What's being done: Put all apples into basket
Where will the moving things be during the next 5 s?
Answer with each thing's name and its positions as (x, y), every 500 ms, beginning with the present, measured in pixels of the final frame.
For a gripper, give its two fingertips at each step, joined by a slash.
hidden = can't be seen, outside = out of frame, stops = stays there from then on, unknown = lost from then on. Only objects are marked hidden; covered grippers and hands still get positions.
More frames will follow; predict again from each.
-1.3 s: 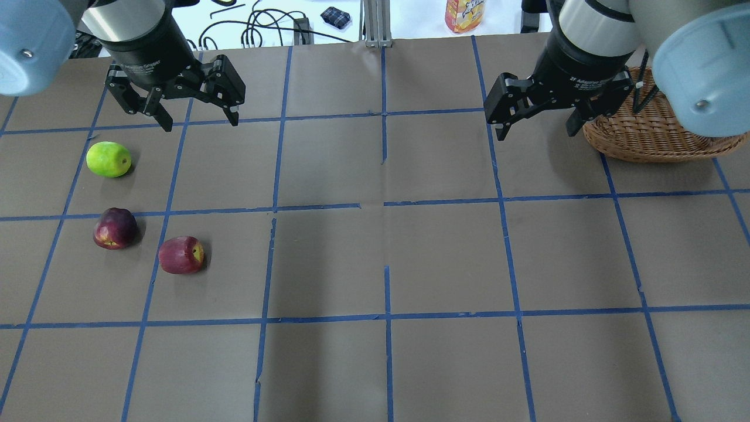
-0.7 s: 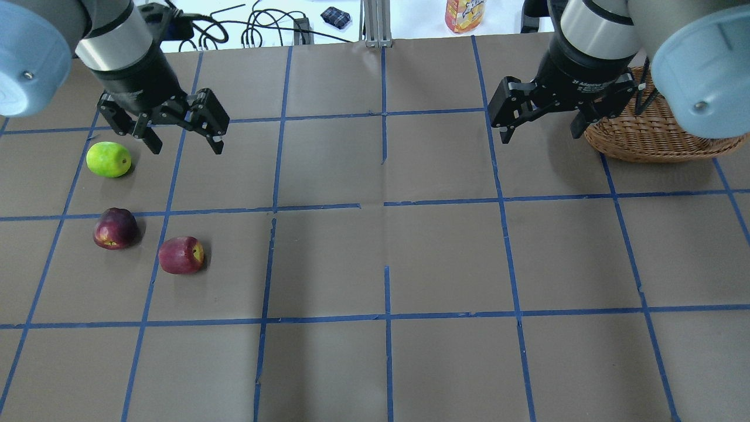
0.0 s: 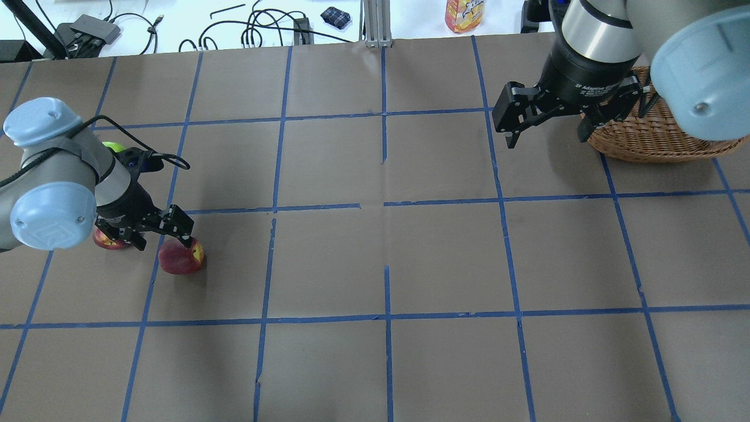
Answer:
red apple with yellow patch: (182, 256) (230, 247) (279, 238) (329, 230) (390, 232) (394, 232) stops
robot's left gripper: (146, 245)/(188, 242) (158, 259)/(199, 255) (192, 240)/(223, 236) (317, 230)/(348, 222) (374, 233)/(404, 224) (357, 210)/(400, 197) (253, 156)/(299, 150) (130, 174)/(174, 170) (92, 216)/(133, 207) (97, 233)/(136, 224) (101, 235)/(139, 226)
robot's right gripper: (511, 143)/(577, 137) (510, 151)/(575, 145) (509, 153)/(575, 148) (510, 155)/(576, 150) (510, 156)/(576, 150) (508, 157)/(573, 152) (493, 190)/(549, 185) (459, 207)/(508, 201) (390, 220)/(436, 216) (375, 227)/(418, 220) (378, 231)/(420, 223)

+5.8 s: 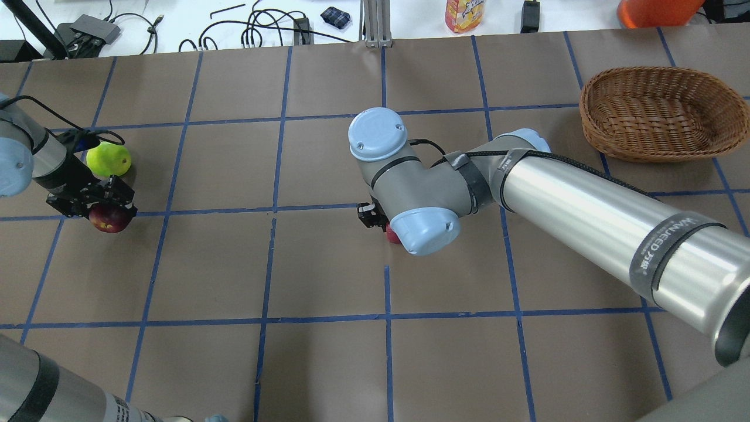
red apple with yellow patch: (401, 226) (476, 153) (583, 103) (632, 91) (627, 113) (647, 105) (668, 97) (681, 93) stops
dark red apple: (110, 215) (142, 173) (190, 162) (206, 163) (268, 156) (314, 173) (361, 191) (384, 200) stops
robot's left gripper: (102, 221)/(135, 214) (132, 180)/(167, 173) (178, 167)/(214, 161) (192, 170)/(228, 164) (260, 158)/(297, 151) (344, 184)/(381, 177) (372, 203)/(409, 197) (355, 188)/(396, 181) (239, 171)/(283, 170) (116, 158)/(160, 163) (75, 166)/(113, 171)
robot's right gripper: (388, 227)/(418, 221) (459, 151)/(492, 147) (580, 99)/(612, 90) (621, 89)/(648, 80) (625, 92)/(655, 83) (628, 90)/(659, 81) (630, 94)/(661, 87) (607, 91)/(642, 81) (548, 90)/(589, 78) (459, 102)/(504, 92) (391, 134)/(436, 129)

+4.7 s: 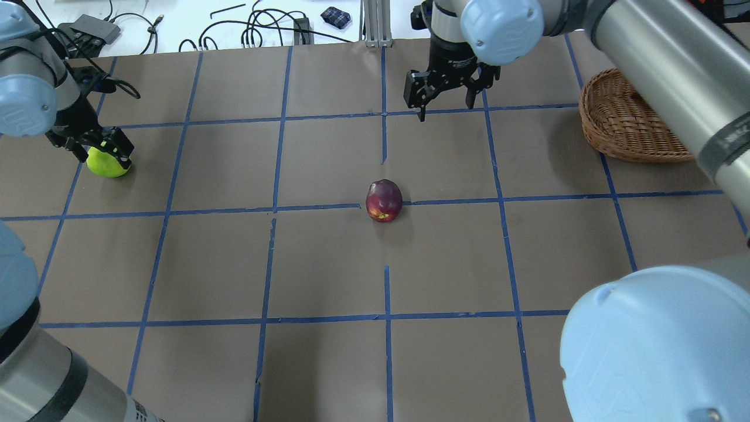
dark red apple: (384, 200) (384, 200) (384, 200) (386, 197) (391, 187) (460, 141) (536, 122) (608, 113) (653, 106) (659, 121) (681, 126)
green apple: (109, 159) (109, 159) (107, 156) (120, 158) (152, 169) (205, 170) (270, 181) (336, 195) (385, 208) stops
robot's left gripper: (87, 159)/(127, 165) (77, 166)/(113, 172) (90, 164)/(123, 169) (96, 160)/(124, 162) (136, 179)/(164, 174) (187, 181)/(218, 174) (280, 180)/(312, 170) (359, 192)/(391, 182) (370, 213)/(403, 205) (329, 169)/(371, 159) (258, 155)/(306, 151)
robot's right gripper: (423, 118)/(468, 107) (371, 153)/(415, 148) (363, 187)/(404, 184) (365, 208)/(405, 205) (369, 201)/(403, 199) (436, 149)/(471, 143) (558, 107)/(589, 89) (641, 108)/(670, 94) (650, 114)/(678, 99) (651, 115)/(683, 97) (600, 112)/(634, 98)

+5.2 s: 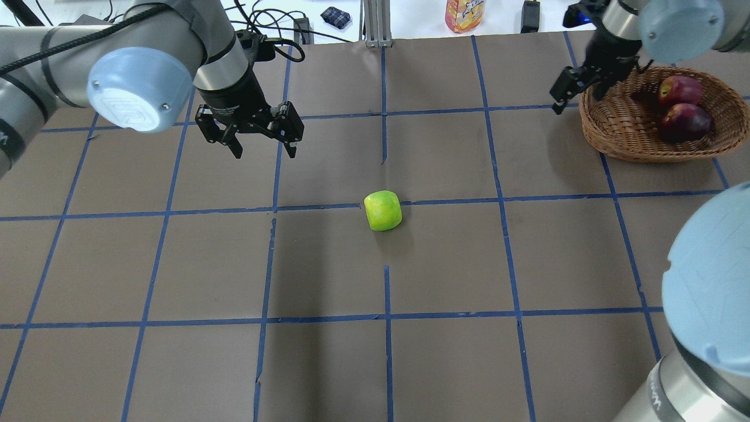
green apple: (383, 211) (383, 211) (383, 211) (383, 211) (383, 211) (387, 199) (440, 149) (525, 121) (612, 95) (637, 100) (636, 103)
robot's left gripper: (244, 155)/(293, 153) (223, 147)/(277, 150) (202, 152)/(257, 155) (199, 155)/(255, 156) (205, 158)/(260, 157) (208, 157)/(263, 155) (208, 156)/(262, 152) (208, 154)/(263, 151) (209, 152)/(263, 149) (210, 151)/(264, 148) (204, 148)/(260, 146)
robot's right gripper: (560, 111)/(597, 99) (436, 128)/(479, 124) (358, 167)/(401, 164) (357, 193)/(399, 188) (360, 213)/(401, 208) (368, 207)/(400, 204) (421, 153)/(453, 147) (520, 104)/(549, 93) (609, 95)/(632, 80) (627, 100)/(655, 83) (627, 100)/(661, 85)

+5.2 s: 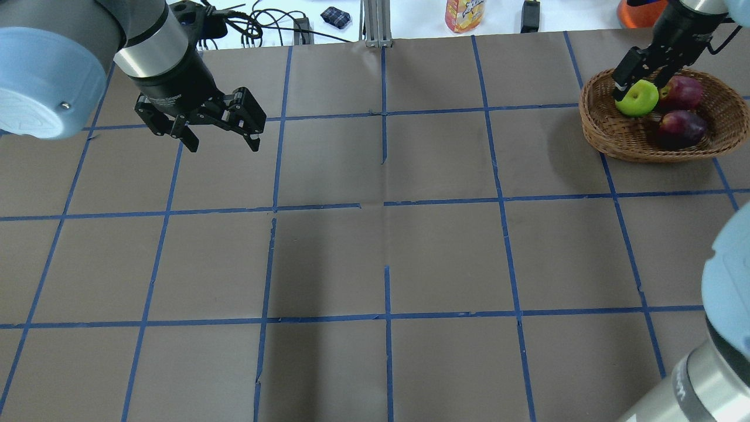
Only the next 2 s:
robot's left gripper: (199, 148)/(256, 146) (193, 145)/(250, 144) (195, 140)/(252, 140) (192, 130)/(249, 130) (192, 129)/(250, 128)
robot's right gripper: (617, 99)/(656, 86) (540, 98)/(596, 89) (472, 107)/(536, 99) (493, 105)/(558, 100) (501, 104)/(570, 106)

